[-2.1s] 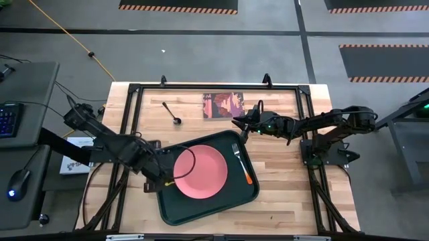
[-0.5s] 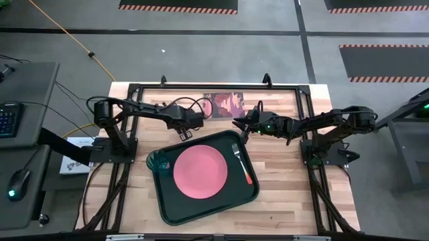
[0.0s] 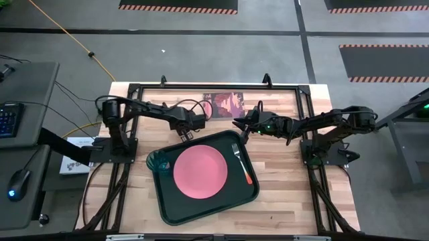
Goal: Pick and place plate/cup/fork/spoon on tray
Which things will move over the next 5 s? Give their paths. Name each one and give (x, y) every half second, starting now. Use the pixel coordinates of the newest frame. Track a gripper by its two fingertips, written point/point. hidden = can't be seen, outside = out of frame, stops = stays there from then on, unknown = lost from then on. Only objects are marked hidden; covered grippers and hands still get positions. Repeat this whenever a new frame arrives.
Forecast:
black-handled spoon: (172, 114) (172, 114) (172, 111) (180, 107) (190, 114) (199, 123) (208, 133) (208, 133) (215, 124) hidden hidden
robot's left gripper: (177, 120)/(180, 126) (176, 118)/(179, 123) (178, 119)/(178, 119) (184, 114)/(184, 114) (195, 128)/(195, 128) (196, 136)/(196, 136) (198, 137)/(198, 137) (197, 136)/(197, 136) (192, 121)/(193, 128) (188, 117)/(190, 124) (185, 112)/(188, 118)
robot's right gripper: (232, 122)/(234, 120) (232, 122)/(234, 120) (233, 122)/(234, 120) (232, 123)/(233, 121) (227, 128)/(227, 125) (222, 137)/(223, 126) (210, 134)/(211, 123) (211, 130)/(211, 128) (218, 125)/(218, 125) (243, 136)/(243, 136) (252, 155)/(252, 155)

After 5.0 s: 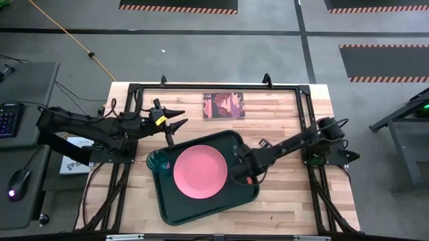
robot's right gripper: (252, 155)/(252, 155) (247, 167)/(247, 167) (244, 174)/(244, 174) (245, 171)/(245, 171) (245, 171)/(245, 171) (243, 173)/(243, 172) (241, 174)/(245, 171) (246, 172)/(249, 169) (249, 173)/(249, 173) (247, 174)/(247, 174) (240, 178)/(240, 178)

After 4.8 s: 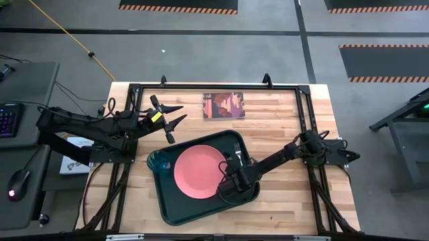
robot's left gripper: (184, 107)/(187, 114) (184, 107)/(187, 114) (184, 107)/(187, 114) (184, 107)/(187, 114) (184, 107)/(187, 114) (184, 107)/(187, 114) (183, 106)/(187, 113) (178, 106)/(180, 114) (180, 125)/(180, 126) (170, 135)/(170, 135) (168, 137)/(168, 137)
robot's right gripper: (242, 176)/(242, 176) (239, 178)/(239, 178) (227, 179)/(227, 179) (230, 179)/(230, 179) (231, 176)/(231, 176) (233, 176)/(233, 176) (238, 169)/(238, 169) (253, 157)/(253, 157) (250, 149)/(250, 149) stops

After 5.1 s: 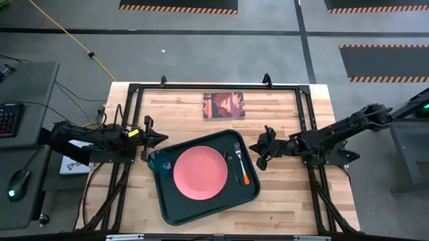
robot's right gripper: (249, 148)/(249, 148) (249, 148)/(249, 148) (249, 148)/(249, 148) (258, 137)/(258, 137) (266, 134)/(266, 134) (265, 140)/(265, 140) (265, 141)/(265, 141) (271, 137)/(271, 137) stops

